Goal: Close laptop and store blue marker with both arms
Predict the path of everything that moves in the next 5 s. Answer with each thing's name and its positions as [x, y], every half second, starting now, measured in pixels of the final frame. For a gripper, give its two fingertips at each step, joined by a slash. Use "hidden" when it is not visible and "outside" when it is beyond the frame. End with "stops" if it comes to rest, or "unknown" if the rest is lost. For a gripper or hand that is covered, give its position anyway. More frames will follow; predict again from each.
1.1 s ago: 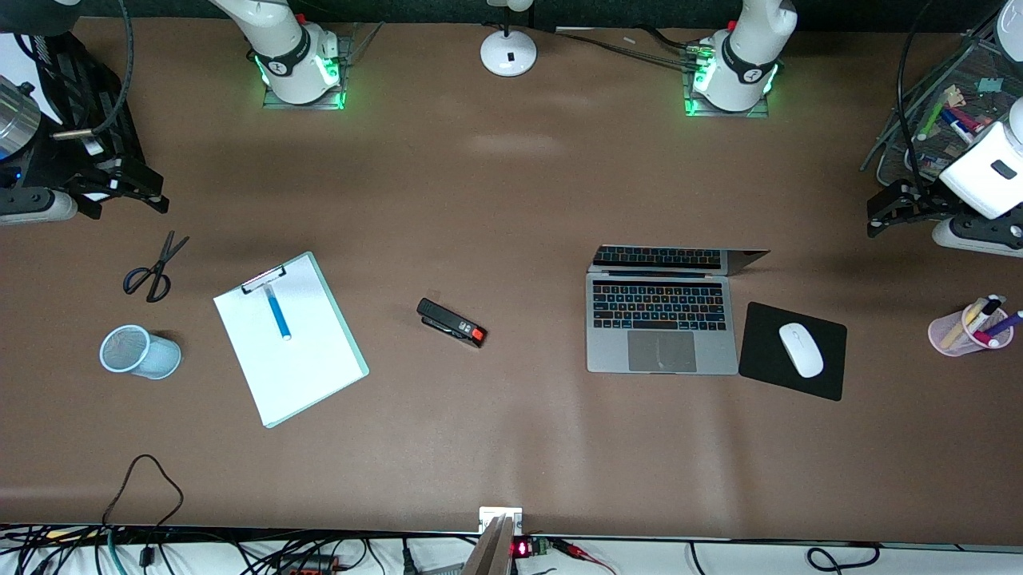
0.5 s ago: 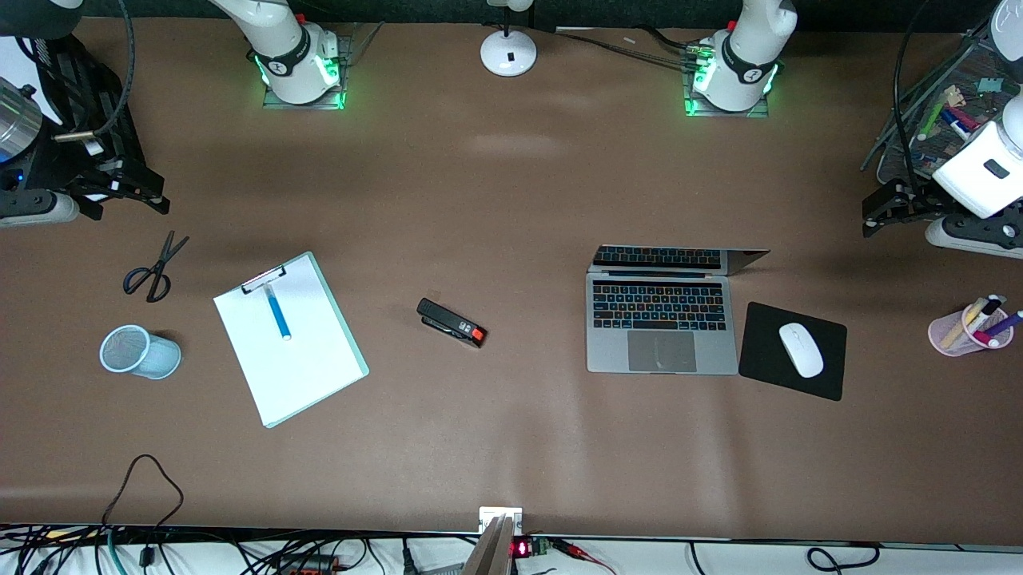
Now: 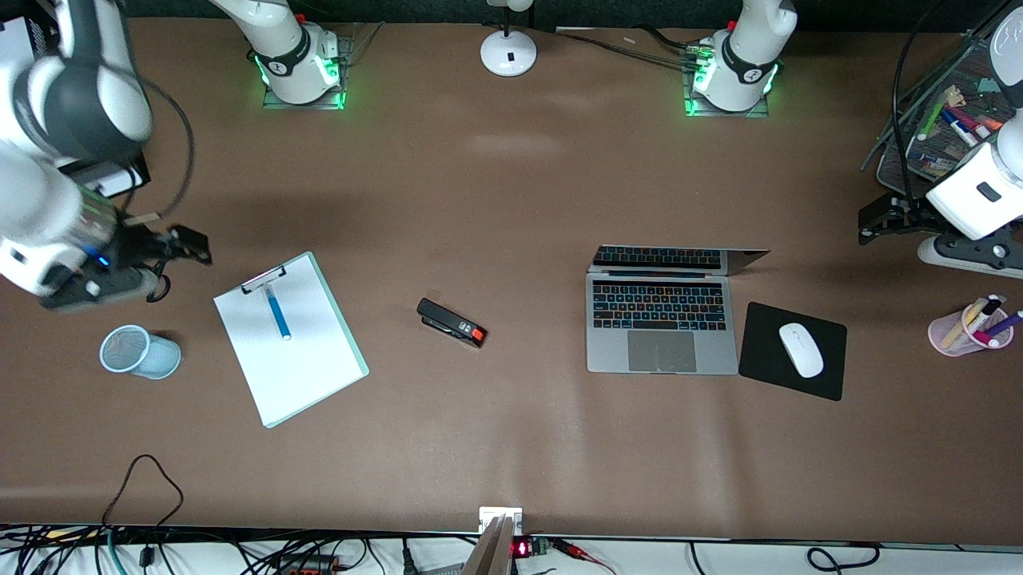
blue marker: [278, 311] [278, 311] [278, 311] hidden [278, 311] [278, 311] [256, 315] [183, 336] [127, 360] stops
robot's left gripper: [862, 241]/[929, 252] [864, 238]/[896, 244] [863, 227]/[864, 227] [792, 202]/[792, 202] [733, 192]/[733, 192] [694, 209]/[694, 209] [682, 242]/[683, 242] [682, 273]/[682, 273] [681, 306]/[682, 306] [681, 335]/[681, 335] [665, 358]/[666, 358]
robot's right gripper: [152, 273]/[205, 260] [203, 325]/[250, 305] [244, 344]/[279, 325] [261, 344]/[285, 331] [267, 342]/[286, 331] [275, 339]/[288, 332] [270, 347]/[277, 343] [190, 357]/[199, 352] [123, 363]/[132, 355] [100, 369]/[109, 360] [114, 372]/[122, 364]

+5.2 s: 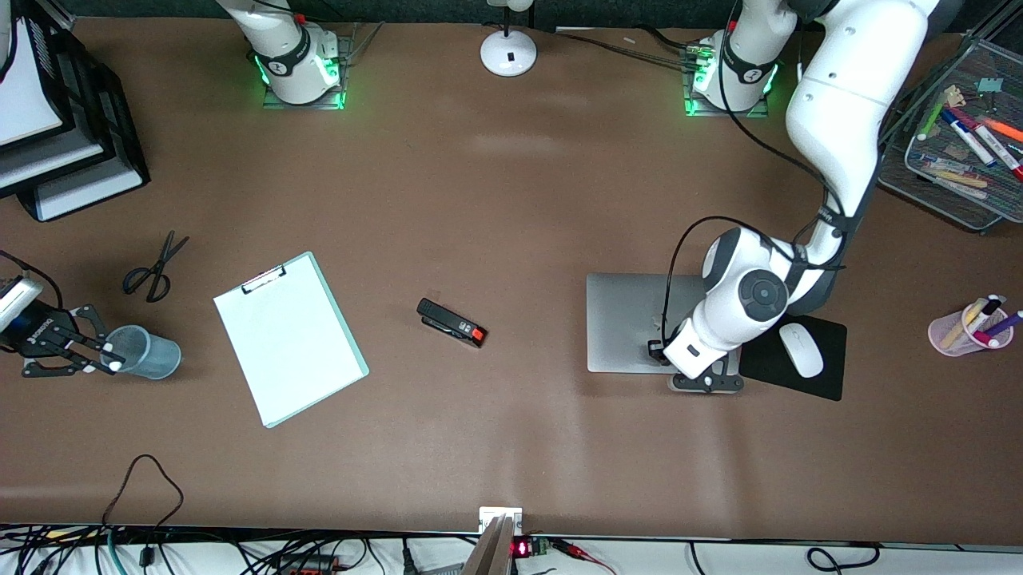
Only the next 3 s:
blue marker: [118, 363] [128, 360] [138, 358] stops
robot's left gripper: [662, 363]/[662, 363] [661, 370]/[661, 370] [674, 371]/[675, 371] [722, 336]/[722, 336] [763, 278]/[775, 278] [803, 231]/[856, 234] [850, 207]/[919, 214]
robot's right gripper: [120, 371]/[127, 362] [115, 367]/[127, 352] [71, 376]/[109, 332] [42, 348]/[89, 309] [52, 291]/[107, 268] [71, 233]/[132, 228] [96, 198]/[159, 198]

